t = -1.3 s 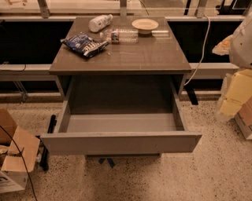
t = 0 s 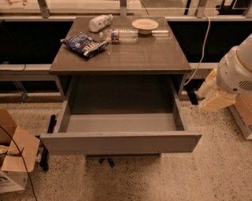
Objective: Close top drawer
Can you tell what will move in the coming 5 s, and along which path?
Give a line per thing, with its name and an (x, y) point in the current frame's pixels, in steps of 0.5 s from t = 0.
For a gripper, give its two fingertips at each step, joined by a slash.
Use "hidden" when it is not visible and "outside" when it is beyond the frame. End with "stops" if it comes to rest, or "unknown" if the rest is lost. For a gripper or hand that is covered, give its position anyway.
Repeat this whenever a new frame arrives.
grey top drawer: (122, 113) (122, 113) (122, 113) (122, 113) (122, 113) (122, 108) (122, 104) (122, 100) (121, 98) (121, 96) (121, 92)
robot gripper with yellow fingers: (198, 94)/(201, 107) (192, 102)/(194, 109) (181, 120)/(183, 125) (171, 138)/(172, 143) (167, 143)/(168, 148) (162, 138)/(163, 142) (157, 133)/(158, 137) (153, 129)/(154, 133) (153, 126)/(154, 130) (152, 124)/(154, 128) (152, 120)/(154, 124)

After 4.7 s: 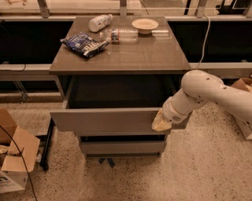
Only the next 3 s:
grey top drawer: (121, 96) (121, 92) (121, 92) (121, 88) stops
robot gripper with yellow fingers: (152, 125)/(154, 128) (152, 120)/(154, 124) (152, 120)/(154, 124) (152, 116)/(154, 119) (152, 116)/(153, 120) (152, 115)/(152, 122) (152, 111)/(151, 127)

